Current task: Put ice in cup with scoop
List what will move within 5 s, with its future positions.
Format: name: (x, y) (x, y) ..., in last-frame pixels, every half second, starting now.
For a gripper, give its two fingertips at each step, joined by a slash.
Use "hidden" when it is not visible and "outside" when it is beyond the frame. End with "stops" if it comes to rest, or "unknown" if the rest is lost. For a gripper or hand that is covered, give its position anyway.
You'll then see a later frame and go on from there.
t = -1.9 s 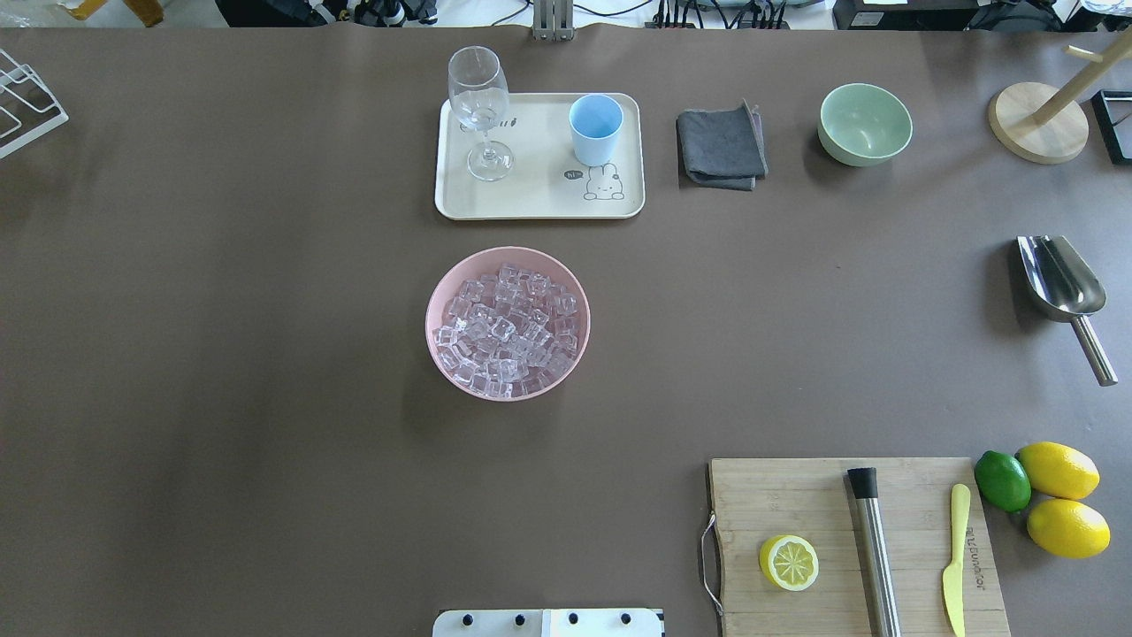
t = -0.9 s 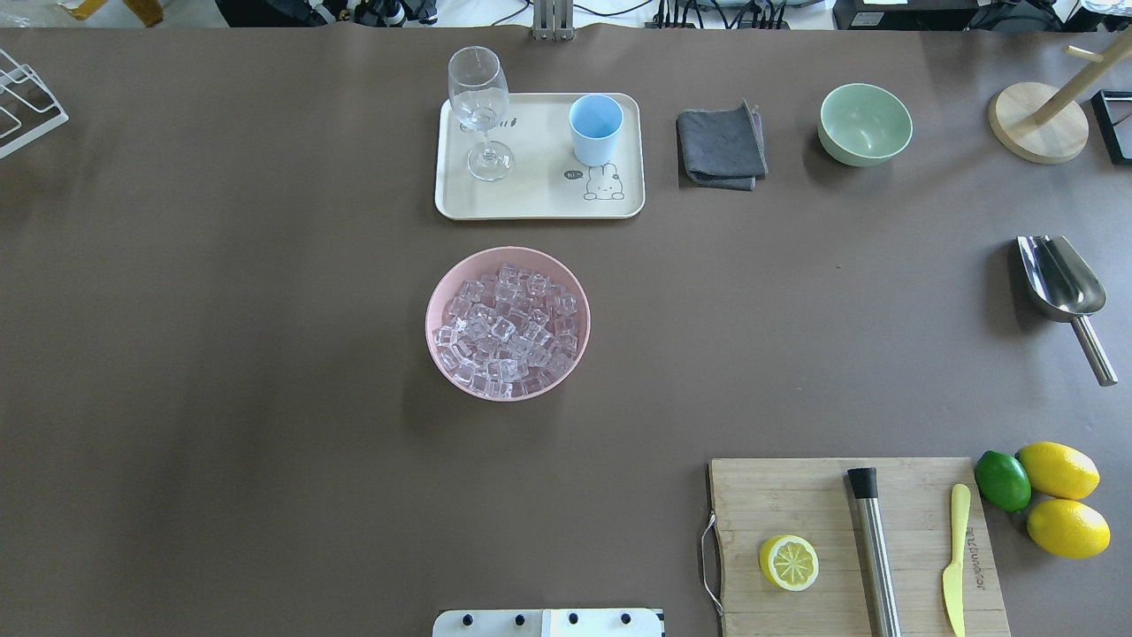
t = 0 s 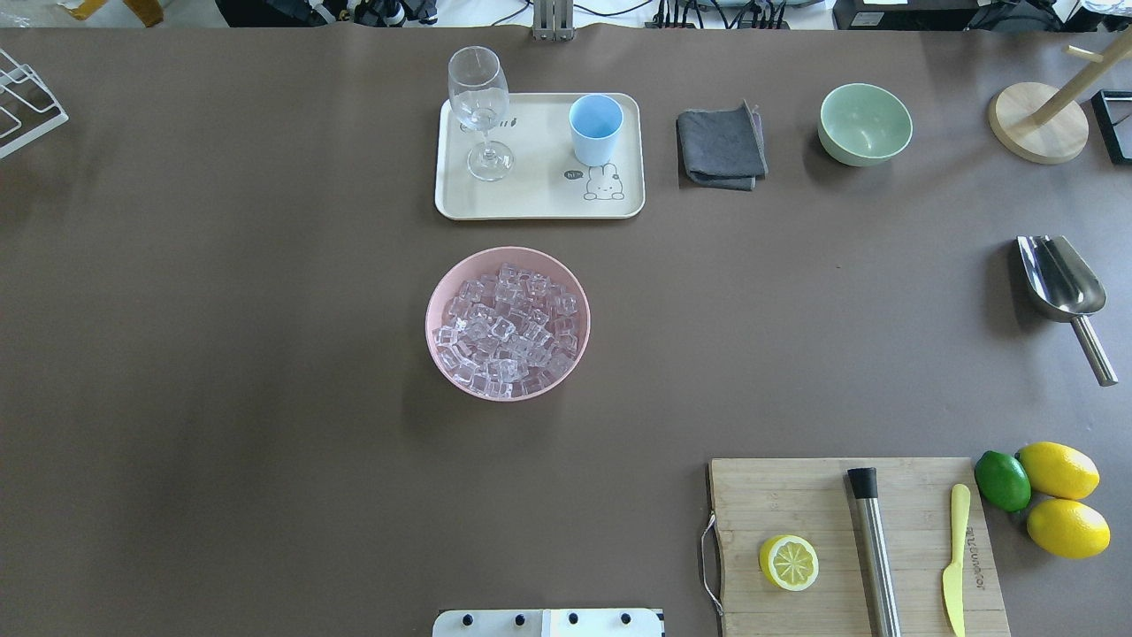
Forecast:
robot's left gripper: outside outside outside (110, 242)/(121, 299) (226, 265)/(218, 330) (304, 296)/(290, 363) (350, 321)/(333, 388) (378, 338)/(361, 404) (380, 336)/(365, 402) (375, 327)/(368, 392) (378, 328)/(377, 390)
robot's right gripper: outside outside outside (1122, 319)/outside (1092, 337)/outside (1078, 348)/outside (1064, 353)/(1119, 351) (1062, 356)/(1108, 354) (1063, 360)/(1107, 358) (1065, 363)/(1099, 362) (1073, 366)/(1087, 365)

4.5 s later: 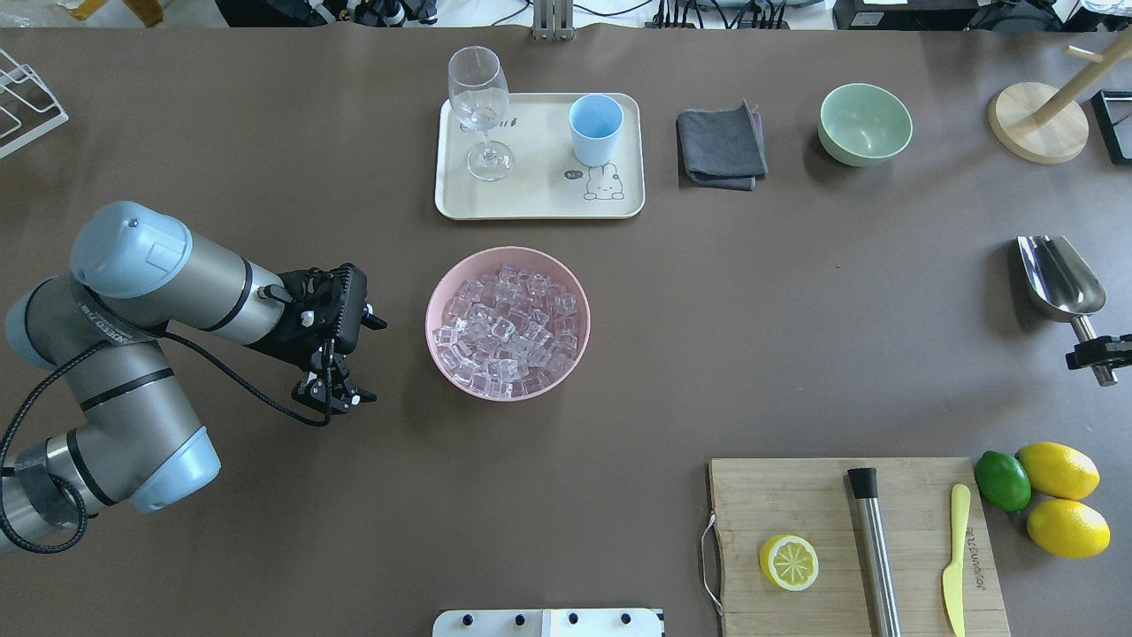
metal scoop: (1065, 292) (1056, 289) (1046, 287) (1037, 270) (1030, 240) (1016, 232) (981, 225) (947, 218) (890, 218) (805, 229) (719, 239)
robot's left gripper: (375, 327)/(367, 391) (377, 328)/(376, 391) (390, 324)/(389, 387) (402, 332)/(400, 396) (405, 334)/(402, 398) (405, 334)/(402, 398) (405, 334)/(402, 398) (404, 334)/(402, 398) (400, 328)/(398, 391) (412, 319)/(412, 381) (412, 312)/(410, 374)
robot's right gripper: (1065, 363)/(1100, 362) (1073, 366)/(1088, 365) (1063, 361)/(1077, 359) (1086, 334)/(1101, 327) (1103, 309)/(1116, 298) (1092, 286)/(1103, 272) (1075, 272)/(1084, 256) (1037, 254)/(1042, 237) (939, 257)/(942, 239) (851, 252)/(854, 233) (797, 262)/(798, 242)

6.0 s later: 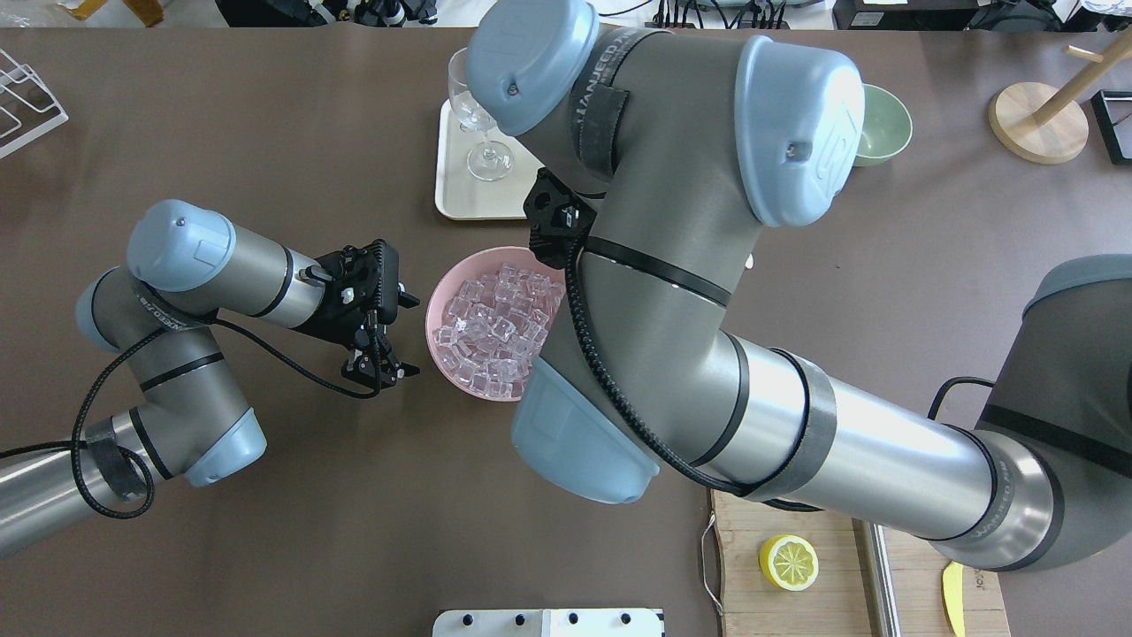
metal scoop: hidden hidden (581, 294) (573, 301) (561, 306) (554, 310) (550, 313) (548, 318) (545, 322) (534, 324) (531, 327)
clear ice cube: (456, 340) (456, 340) (456, 340) (456, 340) (454, 340) (451, 340) (447, 340) (442, 340) (443, 340) (437, 343) (433, 346)
robot's right gripper: (722, 283)/(722, 263) (693, 285)/(693, 266) (681, 290)/(682, 272) (670, 294)/(670, 276) (656, 295)/(656, 278) (645, 297)/(646, 280) (631, 304)/(631, 288) (638, 312)/(637, 295) (629, 316)/(629, 300) (620, 327)/(620, 312) (615, 340)/(615, 324)

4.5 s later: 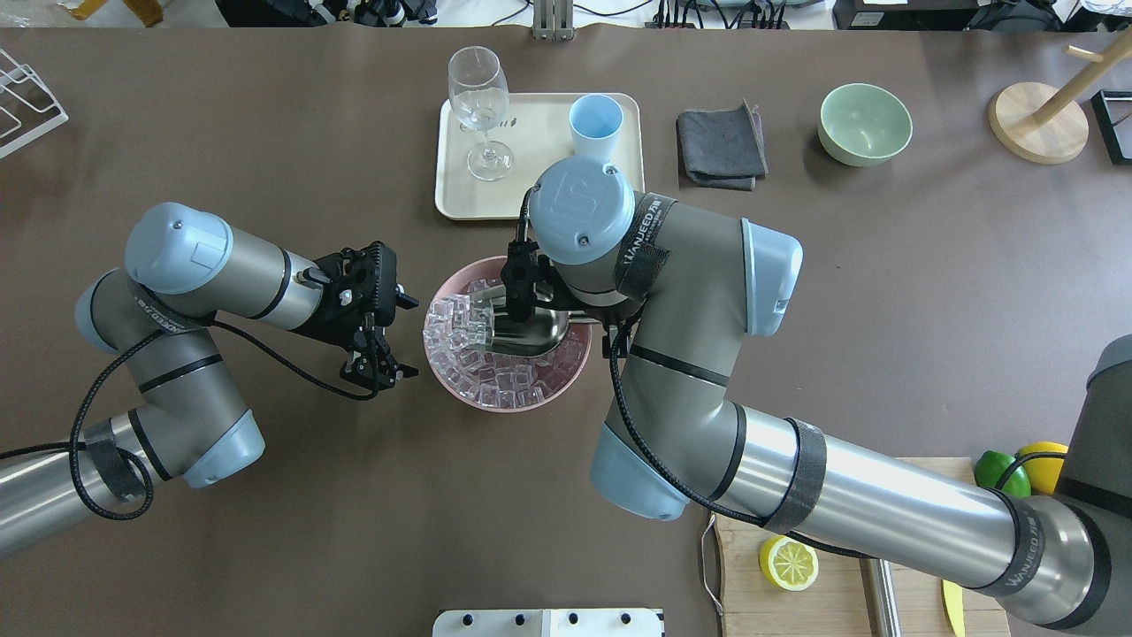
metal scoop: (534, 324) (531, 327) (527, 332) (540, 314) (600, 264) (664, 212) (692, 156) (685, 108) (676, 100) (669, 96) hidden
clear ice cube: (437, 343) (434, 345) (413, 364) (419, 380) stops
small cluster of clear ice cubes: (474, 322) (472, 325) (468, 332) (483, 313) (546, 255) (612, 194) (645, 135) (640, 86) (631, 82) (617, 90) (604, 103)
robot's left gripper: (409, 308)/(408, 371) (408, 309)/(406, 372) (408, 310)/(406, 372) (408, 310)/(406, 372) (408, 310)/(406, 373) (407, 306)/(405, 369) (373, 299)/(373, 365) (294, 292)/(299, 358) (139, 247)/(156, 310) outside/(14, 279) outside
robot's right gripper: (621, 327)/(620, 311) (615, 338)/(615, 323) (617, 346)/(617, 331) (632, 337)/(632, 322) (666, 316)/(669, 301) (749, 264)/(756, 251) (769, 210)/(779, 199) (736, 161)/(747, 152) (729, 139)/(740, 128) (734, 141)/(743, 129) (739, 136)/(746, 122)

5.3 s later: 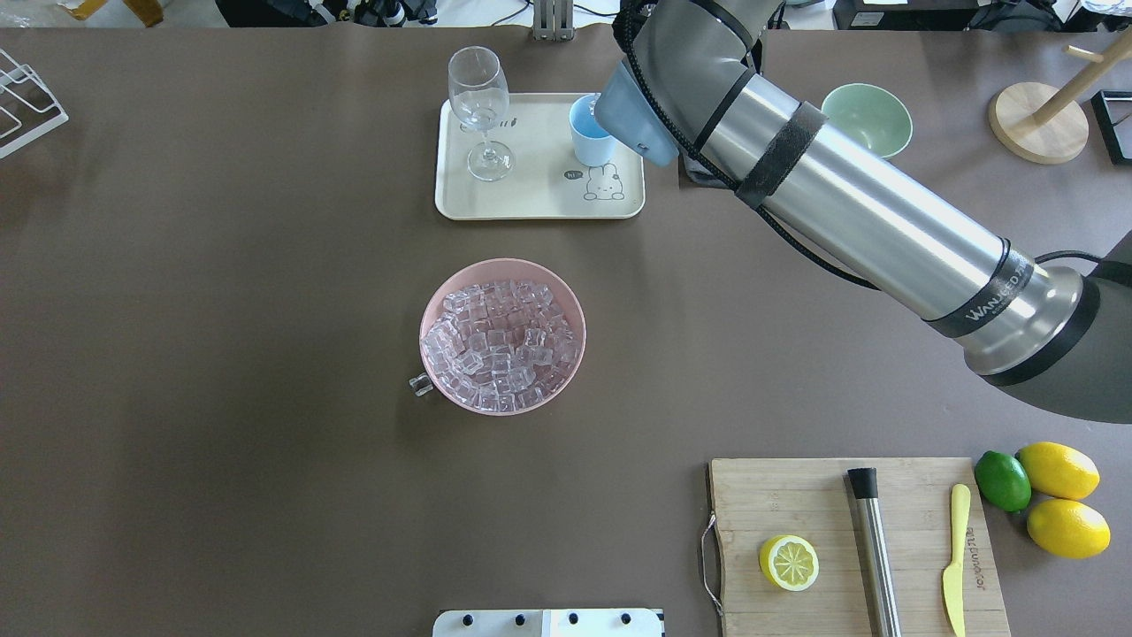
metal scoop: hidden hidden hidden (672, 103) hidden (910, 149) (1049, 217) (1088, 244) (1086, 255) (1070, 266) (1071, 267)
robot's right gripper: (743, 134)/(749, 120) (744, 126)/(749, 111) (746, 114)/(751, 99) (755, 106)/(760, 91) (863, 143)/(871, 129) (1021, 246)/(1035, 238) (1085, 305)/(1101, 302) (1093, 324)/(1109, 324) (1088, 329)/(1104, 330) (1080, 332)/(1097, 333) (1063, 323)/(1120, 324)

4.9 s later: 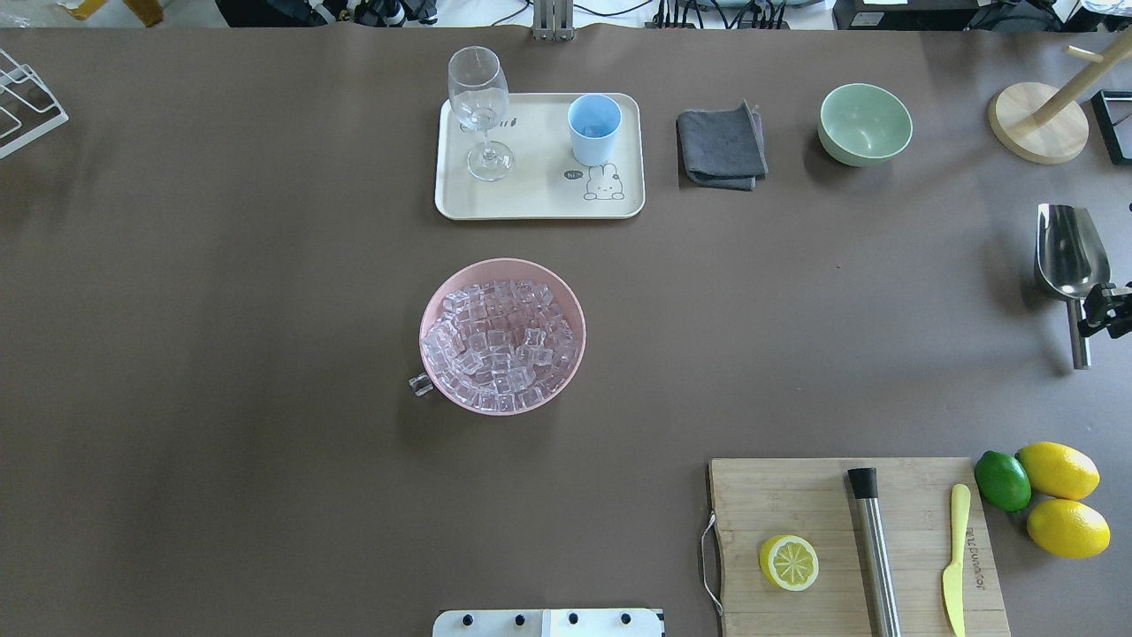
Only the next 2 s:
robot's right gripper: (1065, 327)/(1117, 328) (1101, 302)/outside outside outside outside

